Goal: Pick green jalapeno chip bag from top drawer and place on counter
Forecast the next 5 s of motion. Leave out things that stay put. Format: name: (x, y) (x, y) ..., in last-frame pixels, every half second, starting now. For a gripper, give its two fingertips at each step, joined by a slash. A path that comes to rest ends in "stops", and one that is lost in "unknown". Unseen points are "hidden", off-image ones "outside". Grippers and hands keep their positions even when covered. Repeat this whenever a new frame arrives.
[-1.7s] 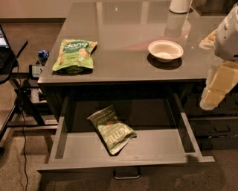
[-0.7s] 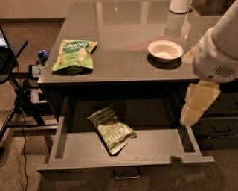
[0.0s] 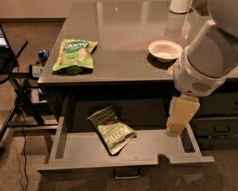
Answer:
robot gripper: (172, 134)/(169, 72) (153, 141)/(155, 87) (143, 144)/(148, 95) (136, 145)/(142, 99) (127, 147)/(133, 104) (116, 147)/(125, 108) (112, 148)/(122, 110) (108, 147)/(120, 111) (108, 140)/(123, 108) (107, 140)/(124, 109) (104, 144)/(122, 114)

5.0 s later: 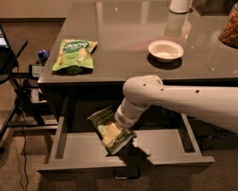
green jalapeno chip bag: (112, 129) (112, 129) (112, 129) (112, 129) (113, 128) (114, 125) (115, 122) (115, 122) (114, 121) (112, 119) (111, 117)
robot gripper: (104, 144)/(122, 114) (101, 145)/(120, 116) (99, 146)/(118, 117) (102, 144)/(118, 119) (104, 142)/(117, 122) (108, 138)/(116, 124) (111, 135)/(115, 126) (112, 135)/(116, 126) (111, 133)/(116, 125) (110, 131)/(115, 123) (110, 129)/(114, 121)

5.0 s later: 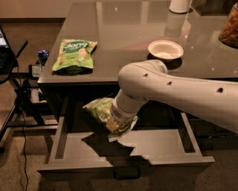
green jalapeno chip bag: (111, 117) (119, 112) (128, 107) (133, 104) (126, 93) (119, 82) (114, 72) (108, 60) (110, 58) (115, 58) (117, 59)
robot gripper: (110, 129)/(114, 121) (119, 125)/(123, 117) (128, 122)/(132, 113) (133, 119)/(137, 110) (125, 107)/(130, 98) (118, 95)/(122, 87) (113, 84)/(117, 76) (106, 70)/(110, 62) (108, 67)/(112, 59) (112, 66)/(116, 58) (114, 66)/(118, 57)

